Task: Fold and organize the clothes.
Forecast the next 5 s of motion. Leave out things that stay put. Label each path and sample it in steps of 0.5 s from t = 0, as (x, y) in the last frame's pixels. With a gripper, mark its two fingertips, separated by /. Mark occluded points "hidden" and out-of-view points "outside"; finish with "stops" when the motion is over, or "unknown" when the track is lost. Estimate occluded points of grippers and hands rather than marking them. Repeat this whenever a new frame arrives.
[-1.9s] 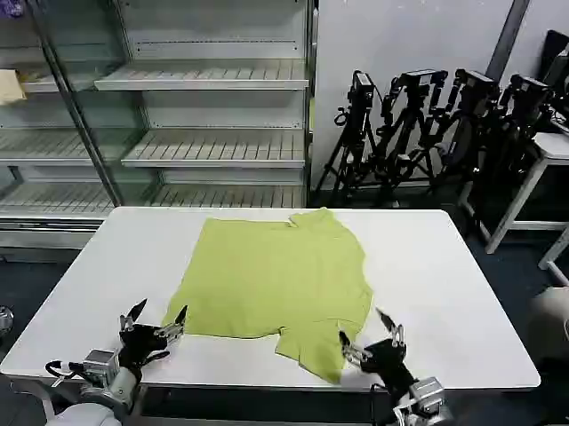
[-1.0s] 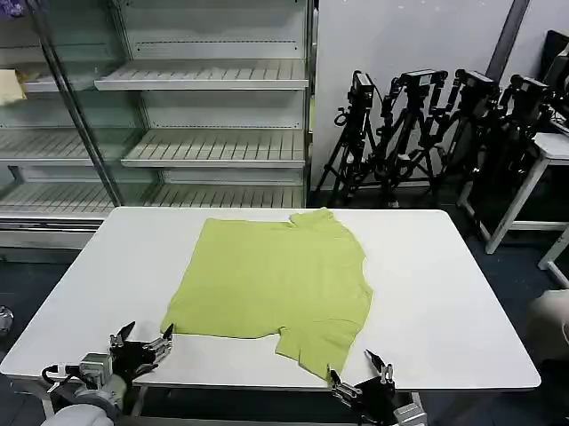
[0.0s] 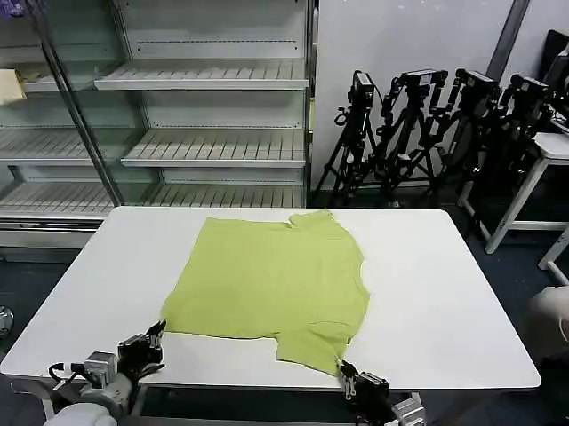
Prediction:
lime green T-shirt: (277, 283) (277, 273) (277, 264) (278, 261) (278, 260) (278, 260) (278, 260) (278, 260) (278, 260) (279, 263) (278, 276)
robot's left gripper: (164, 321)/(164, 321) (172, 295)/(173, 295) (181, 272)/(182, 272) (184, 271)/(184, 271) (171, 267)/(199, 268) (164, 267)/(193, 268) (161, 280)/(191, 283) (178, 287)/(178, 287) (181, 288)/(182, 288) (184, 290)/(184, 290) (178, 309)/(179, 309)
robot's right gripper: (337, 347)/(337, 347) (337, 304)/(337, 304) (338, 274)/(338, 274) (340, 264)/(340, 264) (325, 269)/(352, 262) (337, 276)/(365, 269) (347, 297)/(366, 292) (356, 304)/(356, 304) (356, 304)/(356, 304) (360, 308)/(360, 308) (366, 322)/(366, 322)

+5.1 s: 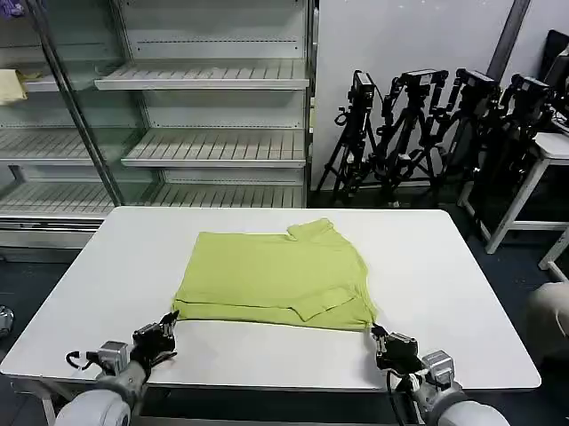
lime green T-shirt: (278, 279) (278, 297) (279, 308) stops
robot's left gripper: (177, 314)/(178, 314) (171, 333)/(171, 333) (152, 344)/(185, 347) (142, 319)/(178, 323) (162, 274)/(193, 280) (174, 252)/(202, 256) (176, 249)/(202, 253) (179, 254)/(204, 258) (196, 252)/(196, 252) stops
robot's right gripper: (367, 326)/(367, 326) (376, 351)/(376, 351) (365, 368)/(398, 353) (365, 336)/(399, 323) (351, 271)/(381, 264) (324, 239)/(351, 235) (317, 234)/(342, 232) (314, 235)/(339, 234) (326, 236)/(326, 236) stops

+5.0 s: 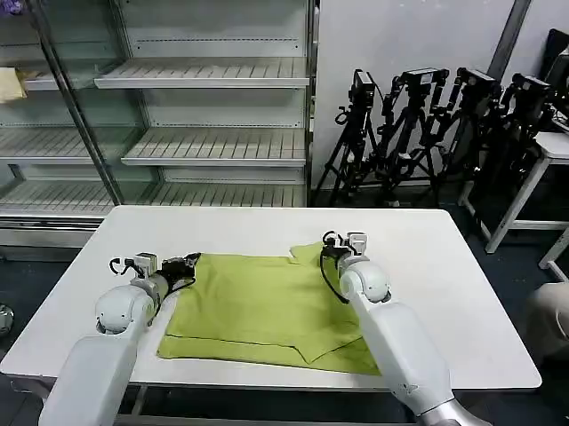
lime green T-shirt: (278, 311) (276, 311) (276, 314) (274, 322) (274, 326) stops
robot's left gripper: (199, 254)/(200, 254) (190, 255)/(191, 255) (189, 267)/(189, 267) (182, 276)/(183, 276) (184, 292)/(185, 292) (183, 298)/(183, 298) (179, 299)/(179, 299) (162, 303)/(191, 307) (153, 303)/(184, 304) (159, 317)/(190, 313) (179, 317)/(180, 317)
robot's right gripper: (328, 234)/(328, 234) (331, 239)/(331, 239) (339, 253)/(339, 253) (342, 272)/(342, 272) (348, 284)/(348, 284) (348, 288)/(348, 288) (349, 292)/(349, 292) (333, 299)/(363, 293) (344, 296)/(376, 290) (346, 295)/(379, 288) (347, 294)/(380, 287)

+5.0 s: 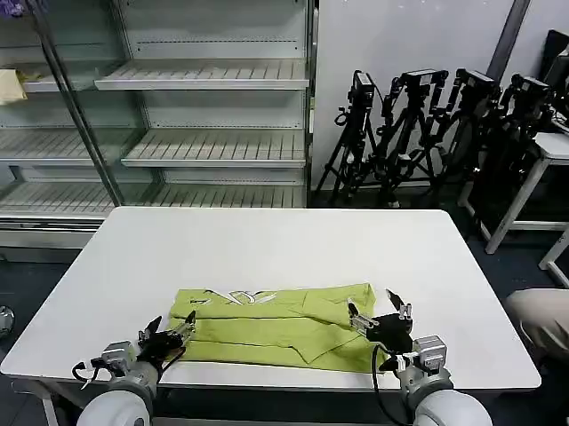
lime green T-shirt: (273, 328) (272, 328) (266, 327) (227, 321) (224, 318) (231, 316) (238, 317) stops
robot's left gripper: (179, 317)/(180, 317) (187, 320)/(187, 320) (179, 311)/(180, 311) (118, 297)/(119, 297) (140, 281)/(141, 281) (222, 287)/(222, 287) (260, 292)/(261, 292) (256, 290)/(287, 298) (228, 269)/(261, 273) (187, 296)/(219, 296) (204, 309)/(205, 309)
robot's right gripper: (347, 294)/(380, 287) (349, 296)/(382, 288) (354, 294)/(387, 286) (348, 291)/(381, 282) (351, 292)/(385, 283) (356, 291)/(390, 283) (357, 290)/(391, 283) (356, 291)/(390, 283) (351, 289)/(385, 281) stops

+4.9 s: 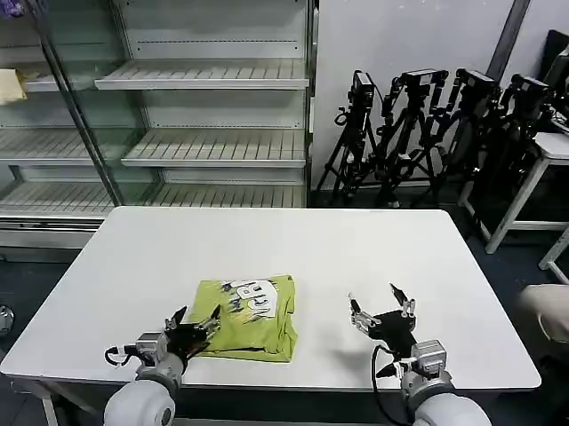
lime green T-shirt: (242, 319) (243, 319) (195, 315) (147, 310) (158, 309) (222, 313) (248, 316) (254, 319) stops
robot's left gripper: (204, 308)/(204, 308) (206, 312)/(206, 312) (175, 310)/(175, 310) (76, 276)/(76, 276) (184, 286)/(185, 286) (244, 282)/(276, 294) (260, 265)/(295, 275) (181, 253)/(214, 261) (150, 248)/(183, 257) stops
robot's right gripper: (350, 289)/(384, 280) (348, 290)/(382, 282) (348, 289)/(382, 281) (346, 290)/(380, 282) (353, 291)/(388, 283) (357, 281)/(392, 272) (357, 258)/(392, 250) (354, 245)/(389, 237) (354, 240)/(387, 233) stops

